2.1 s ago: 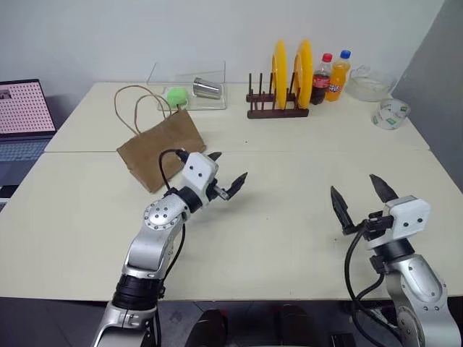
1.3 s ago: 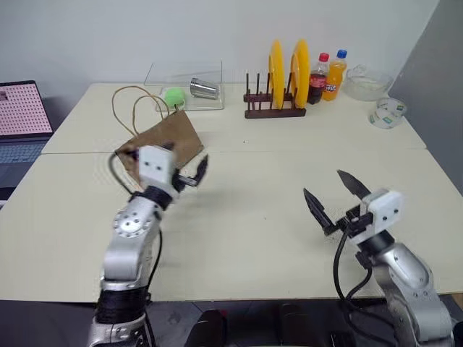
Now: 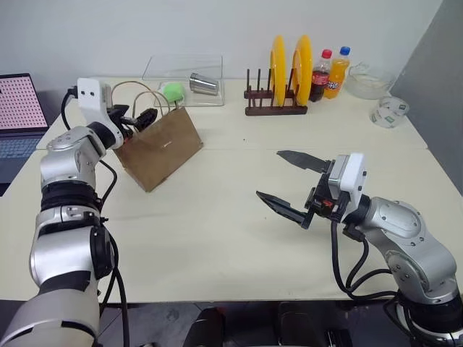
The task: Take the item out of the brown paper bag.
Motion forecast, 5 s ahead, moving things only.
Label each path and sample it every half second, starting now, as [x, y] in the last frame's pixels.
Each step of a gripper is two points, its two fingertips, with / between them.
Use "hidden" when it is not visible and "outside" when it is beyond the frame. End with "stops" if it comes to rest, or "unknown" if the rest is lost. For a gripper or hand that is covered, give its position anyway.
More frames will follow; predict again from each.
brown paper bag: [158, 145] [156, 145] [155, 145] [154, 144] [182, 140] [227, 134] [239, 138] [243, 141] stops
left gripper: [129, 106]/[156, 110] [122, 86]/[151, 91] [127, 85]/[147, 89] [134, 85]/[140, 86] [174, 78]/[177, 79] [224, 68]/[228, 69] [245, 72]/[248, 75] [256, 75]/[259, 79] [265, 75]/[268, 80] [250, 82]/[259, 91] [236, 88]/[250, 103]
right gripper: [256, 191]/[276, 153] [256, 191]/[276, 152] [257, 193]/[277, 154] [257, 195]/[277, 156] [270, 203]/[293, 168] [287, 208]/[317, 180] [290, 211]/[321, 183] [287, 215]/[319, 186] [282, 217]/[314, 188] [276, 205]/[308, 177] [269, 194]/[302, 166]

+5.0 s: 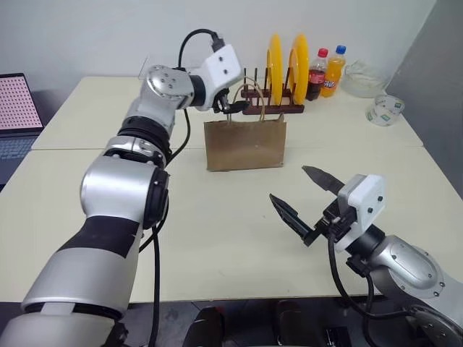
brown paper bag: [245, 142] [242, 142] [240, 143] [237, 144] [236, 150] [244, 178] [255, 182] [254, 182] [255, 182] [255, 181] [255, 177]
left gripper: [236, 88]/[250, 103] [215, 99]/[226, 119] [204, 153]/[221, 172] [210, 167]/[231, 182] [209, 179]/[227, 199] [209, 193]/[222, 219] [226, 183]/[232, 222] [247, 194]/[243, 230] [256, 197]/[255, 229] [266, 198]/[265, 214] [276, 178]/[274, 184]
right gripper: [269, 194]/[302, 166] [274, 189]/[303, 163] [294, 140]/[300, 134] [273, 101]/[279, 97] [255, 132]/[259, 129] [256, 173]/[259, 163] [269, 212]/[275, 176] [279, 256]/[292, 219] [280, 260]/[294, 225] [276, 262]/[291, 227] [262, 254]/[274, 222]

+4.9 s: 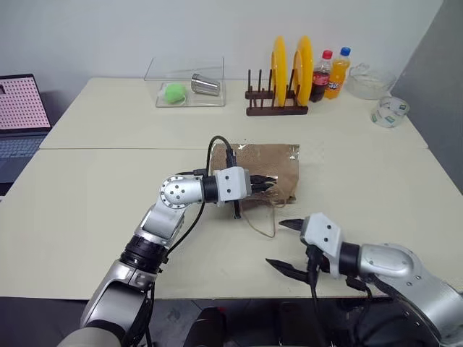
brown paper bag: [255, 177] [256, 174] [257, 168] [256, 164] [255, 160] [257, 165] [256, 168] [256, 170] [253, 171] [250, 169] [260, 167]
white bottle with blue label: hidden hidden hidden [254, 170] [253, 167] [253, 170] [252, 172] [251, 174] [247, 175] [239, 179] [236, 143]
left gripper: [276, 179]/[274, 185] [275, 168]/[273, 173] [269, 134]/[268, 138] [261, 103]/[261, 106] [264, 76]/[266, 80] [274, 84]/[274, 89] [276, 85]/[275, 90] [277, 87]/[276, 92] [276, 87]/[275, 93] [261, 98]/[262, 104] [258, 100]/[260, 106]
right gripper: [265, 259]/[278, 223] [255, 240]/[261, 222] [258, 232]/[261, 229] [259, 230]/[261, 226] [258, 226]/[261, 215] [256, 211]/[266, 192] [251, 203]/[260, 180] [246, 194]/[253, 167] [239, 188]/[246, 158] [230, 194]/[240, 165] [216, 177]/[240, 129]

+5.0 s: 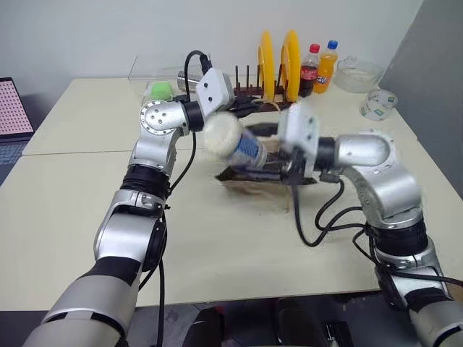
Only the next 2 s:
brown paper bag: [260, 167] [275, 165] [268, 163] stops
white bottle with blue label: [236, 143] [364, 48] [353, 170] [347, 181] [347, 179]
right gripper: [216, 177]/[240, 129] [340, 75]/[369, 48] [346, 181]/[356, 158] [343, 197]/[353, 171] [311, 201]/[334, 167]

